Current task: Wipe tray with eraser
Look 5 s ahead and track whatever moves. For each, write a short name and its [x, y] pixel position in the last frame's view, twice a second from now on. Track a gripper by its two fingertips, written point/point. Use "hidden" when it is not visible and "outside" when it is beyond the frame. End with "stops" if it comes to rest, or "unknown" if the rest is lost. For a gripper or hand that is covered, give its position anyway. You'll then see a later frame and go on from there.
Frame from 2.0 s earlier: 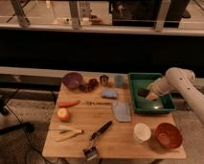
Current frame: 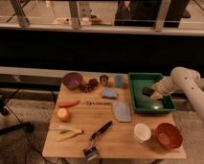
black eraser: [149, 92] [149, 92] [149, 92] [149, 93] [148, 95] [147, 97] stops
robot's right gripper: [151, 96]/[152, 88] [151, 96]/[152, 88] [152, 95]/[153, 89] [151, 97]/[152, 87] [150, 103]/[150, 86] [149, 106]/[149, 89] [150, 106]/[150, 89] [148, 101]/[148, 85] [149, 101]/[147, 87] [149, 103]/[147, 90] [148, 99]/[147, 95]

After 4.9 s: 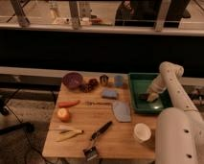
black eraser: [146, 97] [146, 98] [146, 100] [146, 102] [148, 101] [146, 96] [146, 95] [146, 94] [146, 91] [144, 90] [142, 89]
robot's right gripper: [148, 100]/[147, 94] [148, 96]/[148, 95] [148, 97]/[148, 97] [148, 100]/[148, 99] [151, 98]/[151, 98] [149, 94]/[149, 93] [148, 93]/[148, 92] [149, 93]/[149, 92] [148, 87]/[148, 86] [146, 87]/[146, 86] [144, 87]/[144, 86]

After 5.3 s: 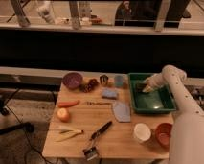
black eraser: [142, 87] [142, 91] [145, 95] [149, 99] [151, 100] [149, 95] [147, 90] [144, 87] [143, 89] [143, 94] [149, 101]
robot's right gripper: [143, 85]/[143, 84] [143, 88]/[143, 87] [147, 92]/[147, 91] [152, 96]/[151, 95] [154, 97]/[154, 96] [152, 93]/[152, 92] [149, 87]/[149, 86] [146, 84]/[146, 83] [143, 86]/[143, 85] [146, 91]/[146, 90] [151, 98]/[151, 97]

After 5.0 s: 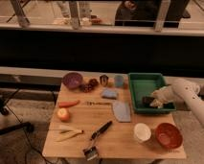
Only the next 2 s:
black eraser: [149, 101] [150, 100] [147, 94] [145, 90] [147, 90]
robot's right gripper: [151, 98]/[151, 97] [152, 97]/[152, 96] [149, 90]/[149, 89] [148, 87]/[148, 86] [150, 87]/[150, 86]

